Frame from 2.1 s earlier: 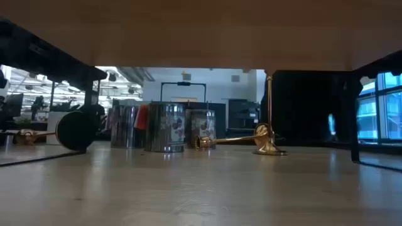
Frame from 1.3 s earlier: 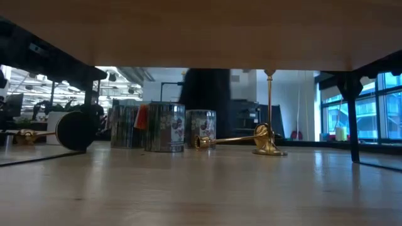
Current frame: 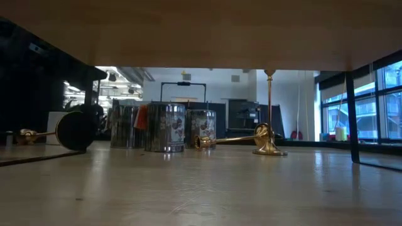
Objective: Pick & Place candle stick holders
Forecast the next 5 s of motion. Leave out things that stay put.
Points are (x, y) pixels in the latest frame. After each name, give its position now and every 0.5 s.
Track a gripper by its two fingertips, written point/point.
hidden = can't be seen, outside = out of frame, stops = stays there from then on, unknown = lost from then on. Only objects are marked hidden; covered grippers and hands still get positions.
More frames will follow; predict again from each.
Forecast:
left gripper: (107, 75)/(104, 78) (92, 70)/(87, 76) outside outside outside outside outside outside outside (155, 76)/(157, 76) (141, 71)/(143, 71)

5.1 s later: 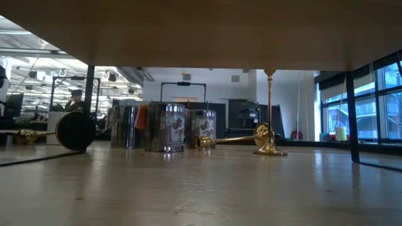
left gripper: (138, 70)/(141, 70) (141, 68)/(143, 68) (139, 72)/(141, 72) (133, 80)/(142, 81) (128, 90)/(143, 91) (127, 107)/(140, 106) (120, 115)/(136, 112) (123, 119)/(134, 115) (130, 120)/(133, 116) (117, 129)/(124, 124) (119, 135)/(125, 129)

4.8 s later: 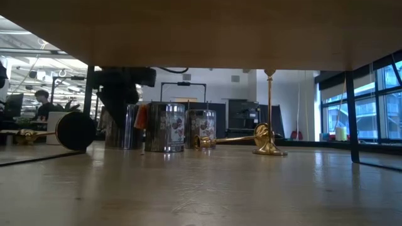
shiny silver candle jar: (124, 126) (125, 125) (131, 118) (138, 91) (150, 51) hidden hidden hidden hidden hidden hidden
left gripper: (121, 129)/(126, 124) (117, 140)/(123, 134) (125, 132)/(130, 126) (132, 105)/(137, 100) (146, 66)/(150, 61) outside outside outside outside outside outside

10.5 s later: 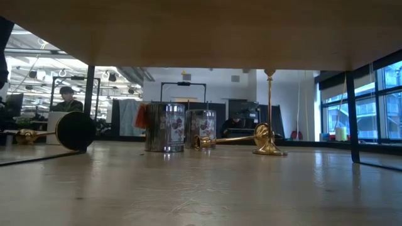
right gripper: outside outside (232, 87)/(234, 95) (234, 107)/(236, 109) (233, 116)/(235, 117) (233, 112)/(237, 116) (234, 105)/(241, 113) (244, 81)/(254, 90) (284, 66)/(291, 76) (297, 63)/(303, 72) (296, 66)/(300, 76)

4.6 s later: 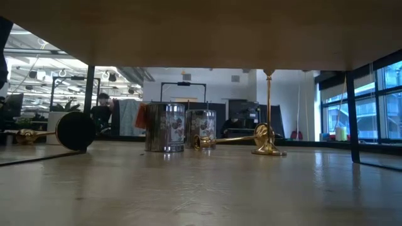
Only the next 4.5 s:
wooden shelf with black legs: (209, 36) (209, 36) (203, 36) (197, 35) (193, 35) (194, 35) (197, 33) stops
right gripper: (298, 63)/(303, 71) (295, 67)/(299, 77) (288, 74)/(291, 84) (281, 80)/(283, 91) (281, 84)/(281, 97) (299, 81)/(294, 97) (301, 69)/(296, 86) (281, 77)/(286, 91) (273, 85)/(278, 97) (264, 93)/(272, 103)

